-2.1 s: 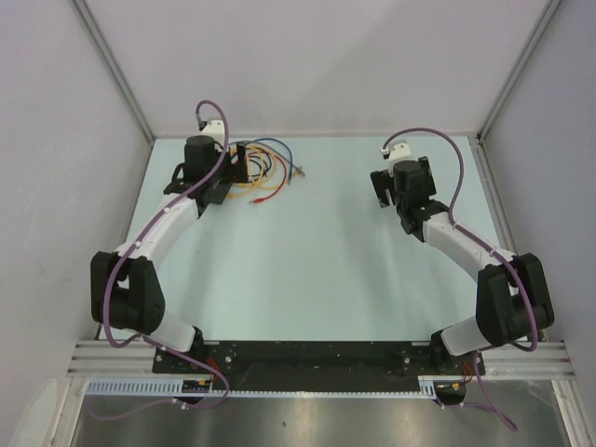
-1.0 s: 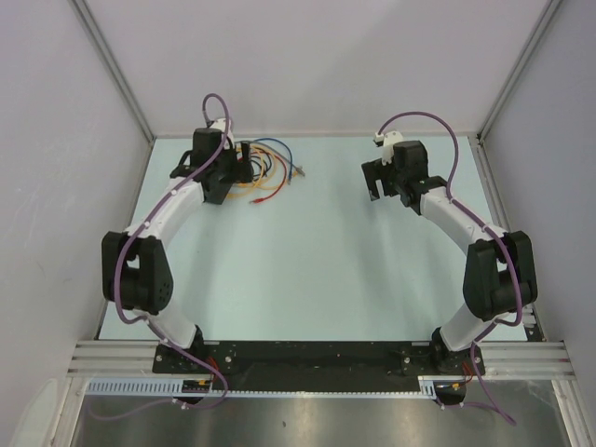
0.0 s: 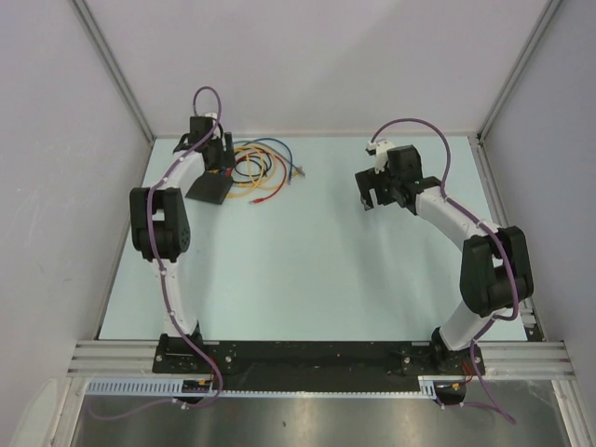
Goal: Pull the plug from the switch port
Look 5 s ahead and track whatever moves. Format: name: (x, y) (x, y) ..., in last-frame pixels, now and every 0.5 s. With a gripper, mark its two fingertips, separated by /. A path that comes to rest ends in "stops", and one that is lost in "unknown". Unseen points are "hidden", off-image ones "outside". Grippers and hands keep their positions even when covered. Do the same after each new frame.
black network switch: (210, 187) (210, 187) (210, 187) (210, 193) (210, 209) (209, 213) (208, 212) (208, 212) (210, 212) (225, 215) (255, 224)
grey ethernet cable: (262, 154) (262, 154) (262, 154) (263, 158) (268, 168) (269, 173) (269, 173) (269, 173) (271, 173) (286, 176) (318, 184)
yellow ethernet cable: (252, 171) (252, 171) (252, 171) (253, 176) (255, 188) (254, 193) (254, 193) (254, 193) (256, 193) (270, 196) (301, 206)
yellow ethernet cable: (259, 169) (259, 169) (259, 169) (259, 173) (260, 185) (260, 190) (260, 190) (260, 190) (261, 190) (274, 193) (305, 203)
blue ethernet cable: (264, 156) (264, 156) (264, 156) (267, 161) (275, 176) (277, 183) (277, 183) (277, 183) (279, 183) (292, 185) (324, 194)
red ethernet cable: (264, 175) (264, 175) (264, 175) (265, 181) (269, 198) (270, 205) (270, 205) (270, 205) (271, 205) (284, 208) (316, 218)
black ethernet cable: (250, 168) (250, 168) (250, 168) (252, 173) (257, 187) (260, 193) (260, 193) (260, 193) (261, 192) (274, 195) (305, 204)
robot's left gripper: (210, 167)/(231, 163) (203, 170)/(227, 168) (204, 174)/(226, 173) (207, 178)/(226, 178) (211, 198)/(229, 198) (221, 219)/(240, 220) (185, 206)/(211, 197) (186, 198)/(211, 190) (190, 196)/(213, 190) (213, 195)/(235, 192) (246, 200)/(265, 202)
robot's right gripper: (363, 200)/(388, 190) (361, 204)/(386, 194) (358, 206)/(383, 196) (358, 206)/(383, 196) (358, 207)/(382, 197) (359, 213)/(383, 202) stops

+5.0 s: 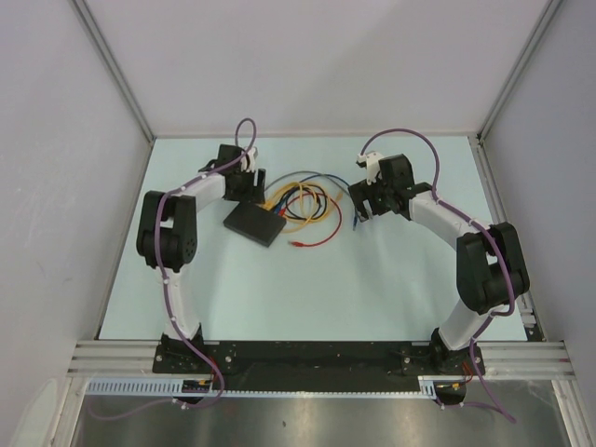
black network switch: (254, 223) (268, 235) (267, 235) (268, 228) (270, 215) (276, 202) (278, 197) (278, 197) (279, 200) (283, 215) (290, 235)
grey ethernet cable: (317, 183) (327, 194) (327, 194) (327, 194) (333, 198) (338, 206) (340, 209) (340, 209) (341, 211) (347, 225) (357, 245)
yellow ethernet cable: (300, 205) (314, 215) (314, 215) (312, 215) (314, 214) (321, 211) (323, 210) (323, 210) (324, 212) (330, 225) (339, 244)
yellow ethernet cable: (304, 202) (317, 211) (318, 211) (317, 211) (320, 210) (328, 210) (331, 210) (331, 210) (332, 214) (338, 233) (348, 253)
blue ethernet cable: (322, 193) (339, 202) (339, 202) (338, 204) (340, 209) (348, 217) (350, 219) (350, 219) (351, 222) (357, 237) (367, 256)
red ethernet cable: (315, 217) (330, 227) (331, 227) (330, 226) (329, 226) (326, 226) (325, 226) (325, 226) (326, 229) (333, 243) (342, 264)
black ethernet cable: (304, 203) (316, 212) (317, 212) (317, 212) (319, 210) (325, 210) (327, 210) (327, 210) (328, 213) (333, 228) (340, 247)
robot's left gripper: (245, 200)/(264, 201) (250, 188)/(273, 194) (232, 230)/(246, 229) (242, 249)/(246, 248) (244, 226)/(252, 226) (259, 220)/(268, 222) (243, 184)/(261, 186) (248, 159)/(266, 160) (255, 173)/(272, 174) (269, 191)/(282, 194) (274, 200)/(289, 203)
robot's right gripper: (357, 213)/(381, 201) (351, 194)/(375, 184) (332, 194)/(352, 188) (325, 205)/(344, 198) (331, 219)/(348, 209) (334, 235)/(353, 221) (346, 194)/(369, 184) (340, 183)/(362, 178) (329, 198)/(350, 192) (337, 221)/(358, 213) (349, 222)/(371, 213)

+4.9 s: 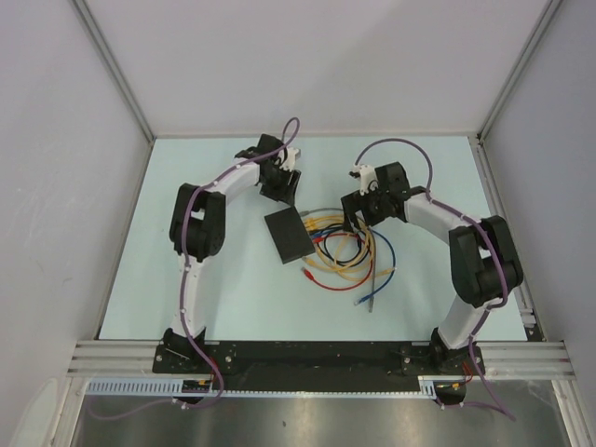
grey ethernet cable: (357, 245) (357, 245) (357, 245) (367, 261) (367, 274) stops
yellow ethernet cable: (339, 244) (339, 244) (339, 244) (344, 254) (342, 262) stops
yellow ethernet cable: (348, 253) (348, 253) (348, 253) (354, 263) (352, 272) stops
blue ethernet cable: (367, 256) (367, 256) (367, 256) (375, 267) (373, 281) stops
red ethernet cable: (342, 264) (342, 264) (342, 264) (347, 272) (341, 283) stops
black ethernet cable: (340, 247) (340, 247) (340, 247) (349, 254) (346, 264) stops
robot's left gripper: (279, 200)/(293, 204) (255, 194)/(272, 195) (259, 227)/(272, 225) (281, 219)/(293, 219) (287, 217)/(300, 217) (281, 205)/(290, 206) (294, 221)/(294, 221) stops
robot's right gripper: (345, 228)/(366, 218) (346, 199)/(365, 192) (324, 204)/(338, 198) (329, 228)/(344, 220) (334, 235)/(351, 224) (333, 207)/(346, 203) (325, 213)/(333, 210) (320, 218)/(326, 216) (321, 220)/(324, 219) stops

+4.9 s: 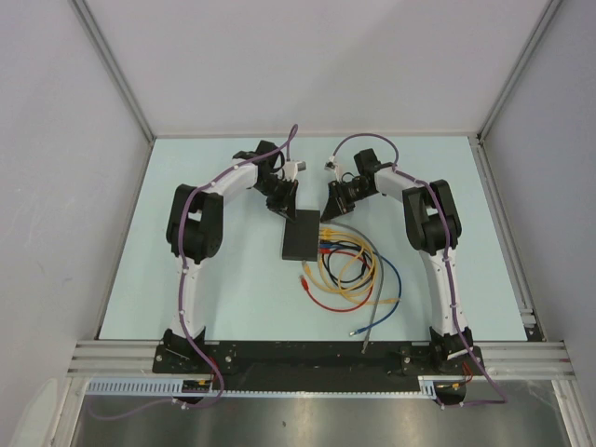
grey ethernet cable: (367, 275) (367, 275) (370, 277) (379, 278) (393, 250) (411, 212) (417, 204) (414, 211) (413, 218) stops
robot's left gripper: (296, 221)/(296, 221) (296, 221)/(296, 221) (299, 221)/(299, 221) (300, 221)/(300, 221) (299, 219)/(299, 219) (298, 214)/(298, 214) (297, 212)/(298, 212) (291, 211)/(299, 213) (286, 213)/(294, 215) (295, 213)/(295, 213) (297, 222)/(297, 222)
robot's right gripper: (322, 221)/(323, 221) (322, 221)/(323, 221) (328, 227)/(329, 226) (336, 231)/(337, 231) (342, 209)/(343, 208) (385, 137)/(387, 136) (409, 128)/(410, 127) (406, 144)/(420, 143) (335, 197)/(346, 193) (331, 226)/(337, 223) (327, 233)/(331, 230)

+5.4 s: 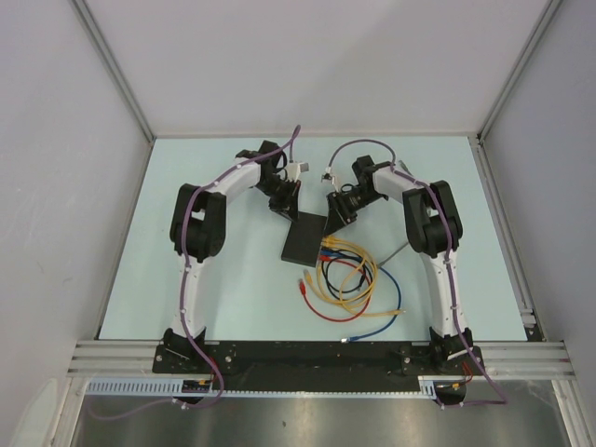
yellow ethernet cable: (345, 270) (345, 270) (345, 270) (345, 270) (345, 270) (345, 270) (345, 270) (345, 270) (348, 268) (356, 260) (376, 239)
robot's right gripper: (324, 235)/(327, 233) (323, 235)/(325, 234) (323, 235)/(325, 234) (324, 234)/(325, 234) (323, 235)/(325, 234) (322, 237)/(324, 235) (323, 236)/(324, 235) (326, 237)/(326, 237) (335, 238)/(336, 237) (345, 187)/(345, 187) (383, 195)/(384, 195)

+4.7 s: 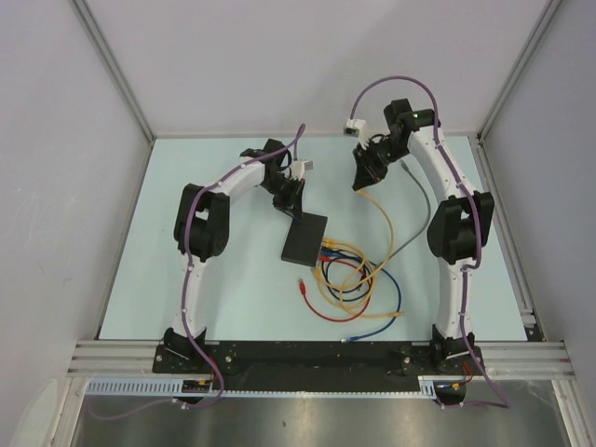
black network switch: (304, 238) (304, 238) (304, 238) (304, 238) (304, 238) (309, 230) (316, 219) (316, 219) (310, 219) stops
yellow ethernet cable: (361, 254) (385, 230) (404, 210) stops
yellow ethernet cable: (351, 283) (351, 283) (351, 283) (351, 283) (351, 283) (352, 280) (353, 277) (353, 277) (351, 272) stops
red ethernet cable: (339, 291) (339, 291) (339, 291) (339, 291) (339, 291) (339, 286) (338, 279) stops
black ethernet cable: (346, 276) (346, 276) (346, 276) (346, 276) (346, 276) (347, 271) (347, 264) stops
robot's left gripper: (302, 221)/(302, 221) (302, 221)/(302, 221) (302, 221)/(302, 221) (290, 213)/(295, 215) (282, 268)/(282, 268) (294, 262)/(294, 262) (306, 224)/(306, 224) (306, 222)/(306, 223) (298, 227)/(299, 228) stops
robot's right gripper: (355, 188)/(356, 188) (390, 186)/(391, 185) (401, 169)/(403, 165) (368, 163)/(384, 148) (333, 205)/(348, 199) (338, 203)/(354, 201) (347, 204)/(359, 204) (343, 214)/(352, 216) (322, 208)/(330, 209) (333, 214)/(338, 214) (326, 219)/(330, 219)

